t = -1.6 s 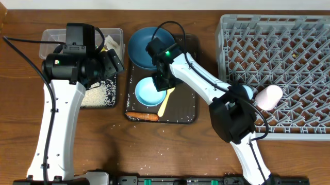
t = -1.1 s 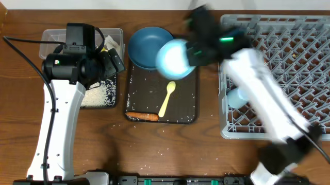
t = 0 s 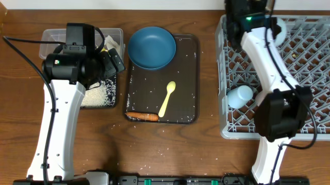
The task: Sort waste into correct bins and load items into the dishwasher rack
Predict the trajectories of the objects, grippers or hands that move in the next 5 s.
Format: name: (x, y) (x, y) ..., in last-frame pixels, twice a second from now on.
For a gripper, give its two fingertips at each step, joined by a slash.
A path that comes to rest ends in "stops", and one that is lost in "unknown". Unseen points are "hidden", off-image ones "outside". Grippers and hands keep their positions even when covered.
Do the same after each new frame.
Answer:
light blue bowl: (274, 32) (272, 35) (270, 39) (272, 41) (268, 42) (249, 56) (246, 62) stops
dark blue plate: (152, 48) (152, 48) (152, 48) (152, 48) (152, 48) (152, 48) (152, 48) (152, 48) (156, 50) (160, 53) (249, 23)
robot's right gripper: (280, 29)/(280, 29) (275, 35)/(275, 35) (275, 39)/(275, 39) (278, 37)/(278, 37) (270, 37)/(270, 37) (228, 51)/(239, 44) (205, 50)/(226, 40) (177, 37)/(192, 36) (169, 60)/(173, 60) (187, 49)/(187, 49) (306, 21)/(306, 21)

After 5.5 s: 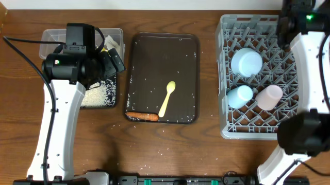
robot's right gripper: outside outside outside outside outside outside (292, 31)/(318, 16) (245, 29)/(272, 15) (175, 64)/(191, 63) (170, 83)/(181, 85) (163, 84)/(173, 87)

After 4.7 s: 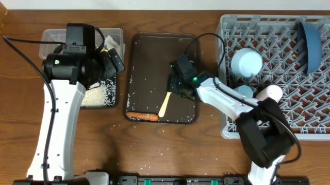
yellow spoon: (167, 99) (166, 99) (162, 100) (190, 87) (220, 64) (229, 59) stops
robot's left gripper: (93, 78)/(118, 64) (93, 78)/(118, 64) (93, 78)/(118, 64) (93, 78)/(118, 64) (93, 78)/(118, 64) (93, 78)/(118, 64) (93, 77)/(118, 64) (114, 84)/(133, 70) (135, 114)/(148, 99) (137, 119)/(145, 105) (144, 111)/(146, 108)
robot's right gripper: (168, 84)/(181, 87) (164, 85)/(169, 87) (163, 87)/(163, 87) (198, 60)/(198, 60) (228, 38)/(228, 38) (220, 39)/(241, 34) (218, 32)/(247, 26) (212, 45)/(239, 40) (221, 43)/(247, 42) (221, 45)/(247, 44) (221, 47)/(247, 45)

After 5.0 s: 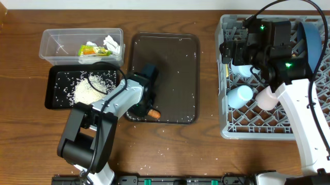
orange carrot: (145, 110) (112, 85) (95, 94) (91, 102) stops
robot's left gripper: (144, 111)/(146, 108) (108, 86)/(110, 82) (87, 100)/(88, 96) (87, 104)/(89, 94) (77, 103)/(81, 81) stops
robot's right gripper: (221, 47)/(247, 45) (221, 46)/(247, 45) (221, 46)/(247, 45) (221, 46)/(247, 45) (222, 44)/(249, 43) (244, 59)/(277, 58) (247, 64)/(282, 64) (249, 74)/(284, 72) (235, 106)/(264, 103) stops

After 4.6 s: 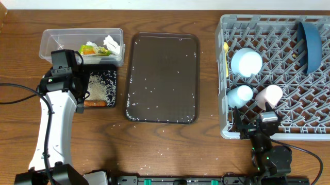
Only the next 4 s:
robot's left gripper: (76, 104)/(81, 79) (76, 104)/(81, 79) (70, 102)/(77, 76) (63, 94)/(89, 81) (77, 105)/(103, 98) (80, 109)/(106, 103) stops

